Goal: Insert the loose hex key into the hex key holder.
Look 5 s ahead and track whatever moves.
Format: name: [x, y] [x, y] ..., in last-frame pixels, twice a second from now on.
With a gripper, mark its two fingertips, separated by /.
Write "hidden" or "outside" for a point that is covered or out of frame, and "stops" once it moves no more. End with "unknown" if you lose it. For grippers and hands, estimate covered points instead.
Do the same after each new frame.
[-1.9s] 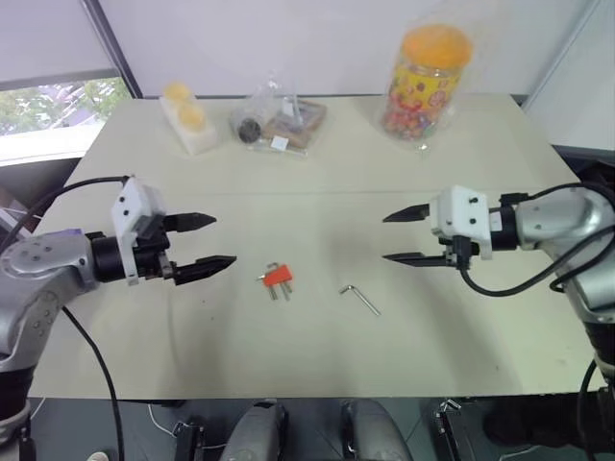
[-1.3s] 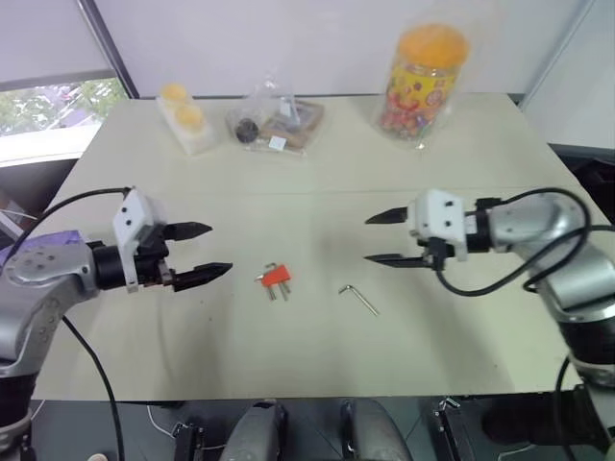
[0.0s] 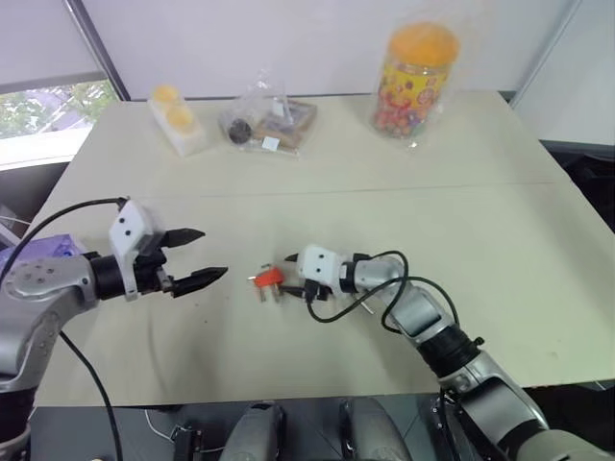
orange hex key holder: [268, 280] [263, 283] [255, 284] [281, 238] [275, 170] [276, 172] [277, 174] [279, 176] [278, 179] [279, 193] [295, 199]
left gripper: [206, 234]/[229, 268] [204, 234]/[228, 269] [204, 233]/[229, 269] [206, 208]/[231, 243] [260, 149]/[281, 181] [269, 155]/[285, 179] [278, 161]/[290, 177] [285, 166]/[295, 175] [285, 171]/[294, 179] [285, 185]/[294, 193] [301, 193]/[311, 200]
right gripper: [283, 259]/[279, 287] [273, 266]/[267, 291] [261, 274]/[259, 289] [288, 230]/[288, 242] [286, 158]/[291, 178] [287, 158]/[291, 178] [287, 158]/[291, 179] [287, 158]/[291, 181] [301, 169]/[301, 210] [367, 249]/[358, 289] [380, 273]/[362, 308]

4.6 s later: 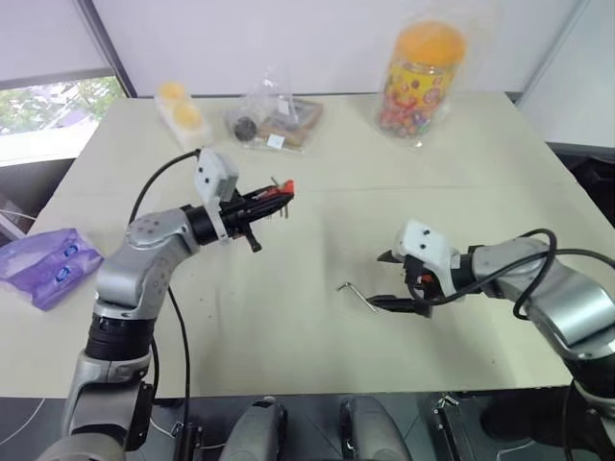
orange hex key holder: [279, 195] [296, 199] [300, 200] [299, 200] [299, 199] [313, 189] [315, 185] [316, 185] [315, 186] stops
silver hex key: [360, 298] [360, 298] [356, 296] [348, 292] [354, 271] [366, 172] [339, 151] [331, 148] [331, 149] [332, 151] [332, 157]
left gripper: [285, 187]/[294, 195] [303, 193]/[313, 201] [307, 194]/[316, 201] [306, 194]/[315, 202] [305, 192]/[314, 200] [320, 181]/[329, 189] [323, 178]/[332, 185] [324, 177]/[332, 185] [323, 178]/[332, 186] stops
right gripper: [376, 259]/[365, 300] [380, 274]/[361, 307] [367, 272]/[348, 296] [350, 272]/[341, 282] [353, 256]/[352, 260] [366, 151]/[366, 158] [340, 126]/[338, 134] [331, 122]/[329, 131] [331, 124]/[329, 133] [330, 127]/[329, 135] [329, 134]/[328, 142]

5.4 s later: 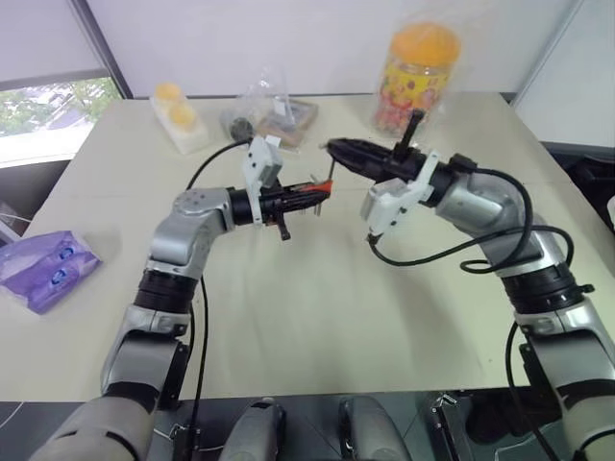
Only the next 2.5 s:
orange hex key holder: [315, 193] [317, 190] [325, 190] [360, 229] [361, 247] [354, 250]
silver hex key: [332, 163] [329, 185] [335, 190] [369, 230] [370, 250] [361, 251]
left gripper: [323, 185]/[331, 194] [325, 183]/[333, 191] [332, 185]/[341, 193] [367, 221]/[376, 227] [365, 237]/[373, 242] [347, 232]/[355, 235]
right gripper: [329, 140]/[327, 148] [327, 163]/[326, 170] [380, 195]/[372, 215] [432, 214]/[417, 234] [441, 226]/[423, 246] [435, 226]/[418, 245]

